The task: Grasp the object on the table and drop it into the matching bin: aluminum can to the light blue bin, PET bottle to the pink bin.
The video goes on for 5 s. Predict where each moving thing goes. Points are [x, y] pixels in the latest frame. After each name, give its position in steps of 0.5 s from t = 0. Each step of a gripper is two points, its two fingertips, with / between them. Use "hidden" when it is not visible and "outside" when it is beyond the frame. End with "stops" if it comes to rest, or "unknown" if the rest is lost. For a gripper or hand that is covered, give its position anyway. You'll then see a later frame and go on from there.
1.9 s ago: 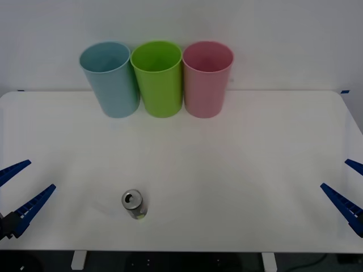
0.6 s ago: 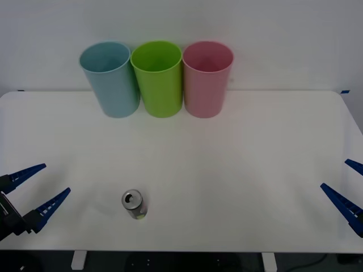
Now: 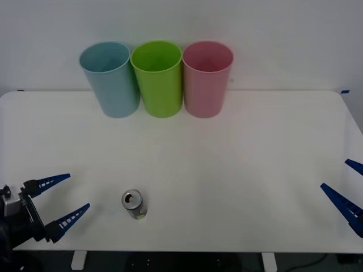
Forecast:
black aluminum can: [134, 205] [134, 205] [134, 205] [134, 205] [134, 205] [134, 204] [134, 204] [133, 203] [128, 202] [119, 190] [109, 165]
robot's left gripper: [86, 202]/[68, 176] [103, 215]/[88, 185] [114, 225]/[101, 192] [127, 224]/[113, 192] [135, 221]/[121, 190] [146, 217]/[131, 187] [149, 216]/[134, 186] [144, 206]/[138, 193] [138, 199]/[137, 197] [127, 185]/[126, 184] [117, 160]/[115, 159]

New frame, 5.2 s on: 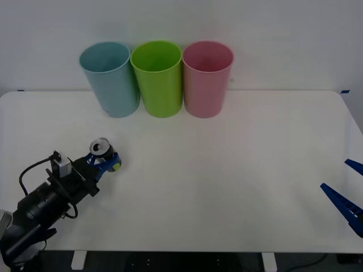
black aluminum can: [105, 155] [89, 125] [72, 91] [54, 59] [60, 46] [78, 41] [92, 36] [96, 33] [98, 33] hidden hidden
robot's left gripper: [113, 149]/[111, 148] [96, 120]/[94, 119] [78, 84]/[76, 83] [57, 50]/[56, 49] [59, 32]/[57, 32] [83, 33]/[81, 32] [96, 31]/[95, 31] [100, 28]/[98, 28] [105, 29]/[95, 27] [116, 31]/[85, 27] [110, 39]/[81, 35]

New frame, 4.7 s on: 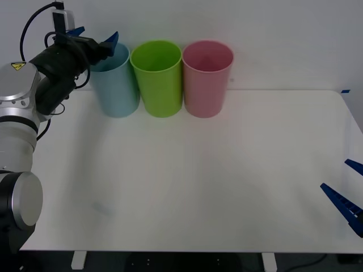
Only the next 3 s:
robot's left gripper: [114, 33]/[83, 29] [105, 44]/[77, 41] [94, 62]/[69, 58] [86, 94]/[66, 83] [82, 128]/[62, 107] [61, 154]/[39, 128] [45, 176]/[20, 149]

